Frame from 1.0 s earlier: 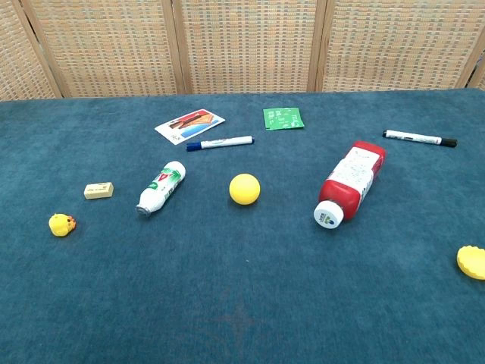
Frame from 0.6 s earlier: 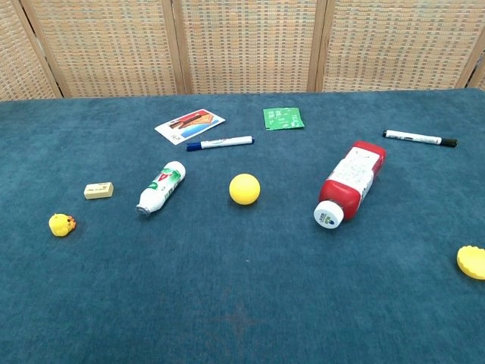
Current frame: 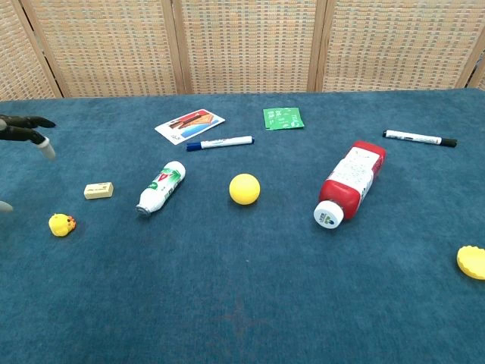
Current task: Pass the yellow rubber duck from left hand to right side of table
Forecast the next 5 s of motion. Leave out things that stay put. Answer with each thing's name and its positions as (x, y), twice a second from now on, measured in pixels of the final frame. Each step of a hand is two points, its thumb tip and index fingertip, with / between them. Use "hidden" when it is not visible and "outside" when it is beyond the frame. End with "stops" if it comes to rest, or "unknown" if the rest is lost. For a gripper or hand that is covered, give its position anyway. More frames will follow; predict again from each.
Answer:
yellow rubber duck: (62, 224) (62, 224) (62, 224) (67, 221) (92, 174) (235, 212) (277, 266) (295, 271) (287, 275) stops
left robot hand: (11, 209)/(52, 158) (36, 227)/(63, 193) (50, 231)/(74, 206) (61, 230)/(75, 213) (84, 186)/(101, 168) (222, 222)/(249, 204) (264, 274)/(290, 263) (255, 284)/(365, 243) (183, 140)/(262, 36) outside outside

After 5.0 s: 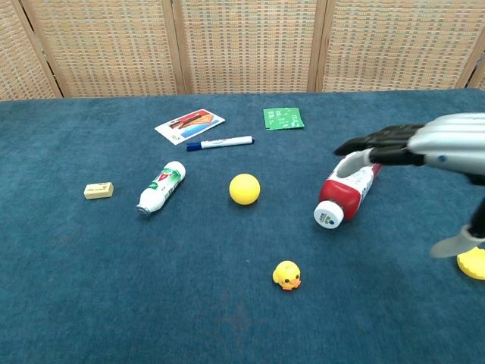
yellow rubber duck: (287, 275) (287, 275) (287, 275) (288, 276) (289, 277) (294, 248) (433, 199) (465, 240) (472, 253) (475, 259) (475, 259)
right robot hand: (433, 253)/(339, 174) (328, 293)/(261, 250) (314, 285)/(268, 256) (305, 288)/(272, 268) (302, 285)/(277, 268) (307, 257)/(281, 240) (447, 209)/(419, 190) (480, 250)/(448, 229) (483, 262)/(458, 242) (483, 267)/(448, 238) (483, 243)/(465, 195)

